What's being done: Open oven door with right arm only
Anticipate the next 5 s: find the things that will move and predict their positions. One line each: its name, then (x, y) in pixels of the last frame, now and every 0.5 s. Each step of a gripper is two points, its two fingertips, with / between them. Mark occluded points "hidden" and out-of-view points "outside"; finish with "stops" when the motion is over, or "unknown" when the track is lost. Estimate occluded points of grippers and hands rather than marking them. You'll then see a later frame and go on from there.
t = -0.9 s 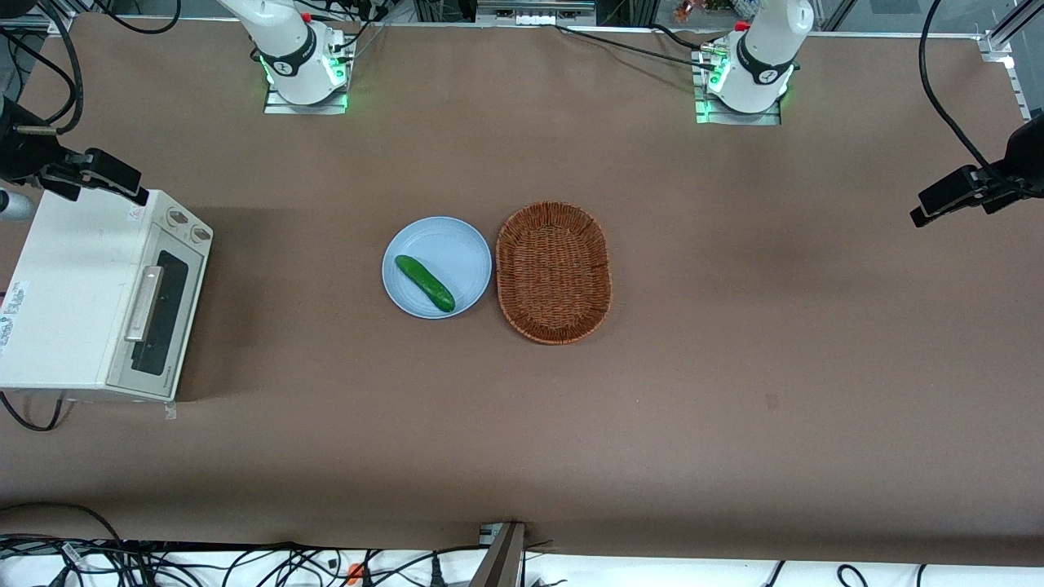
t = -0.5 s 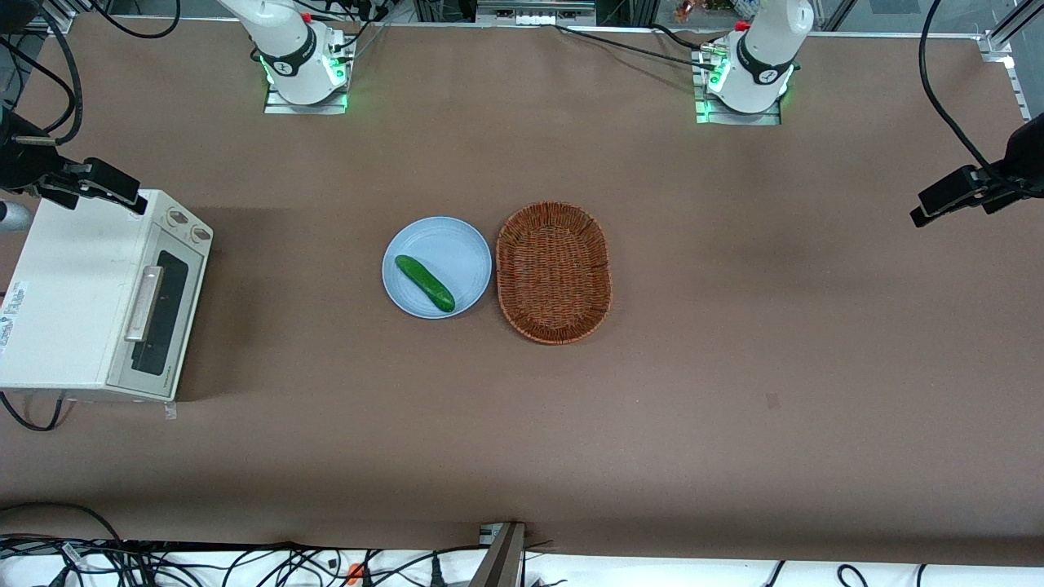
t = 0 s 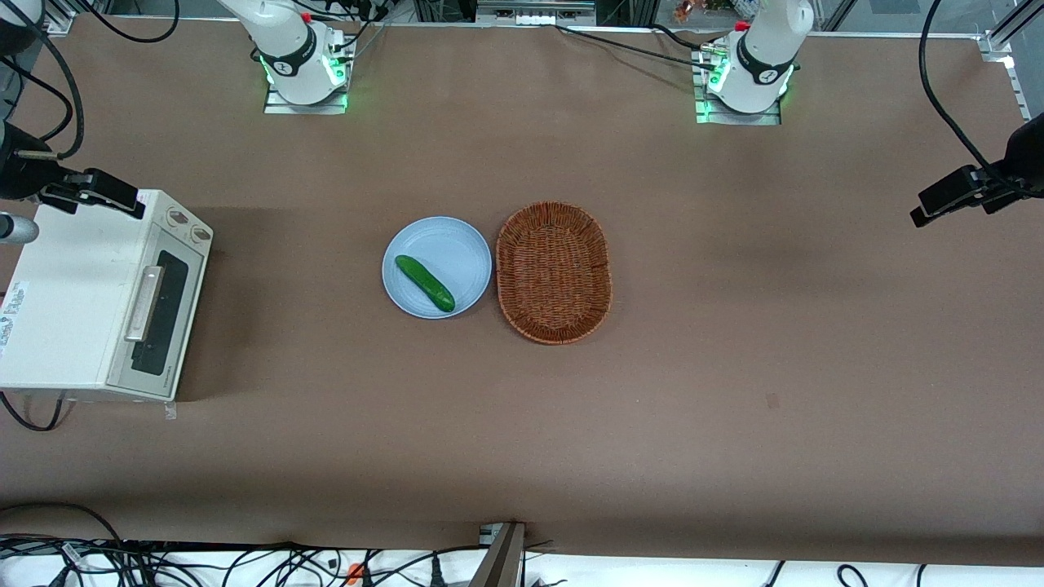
oven door with glass window: (158, 315) (158, 315) (158, 315) (158, 315) (159, 315) (161, 315) (177, 316) (201, 319) (220, 324) (230, 328) (230, 328)
gripper: (78, 209)/(138, 213) (104, 233)/(125, 233) (125, 297)/(125, 297) (143, 313)/(144, 313) (148, 309)/(149, 309) (152, 310)/(153, 310) (189, 314)/(189, 314) (231, 323)/(232, 323) (261, 332)/(262, 332) (275, 338)/(275, 338) (276, 347)/(290, 345)

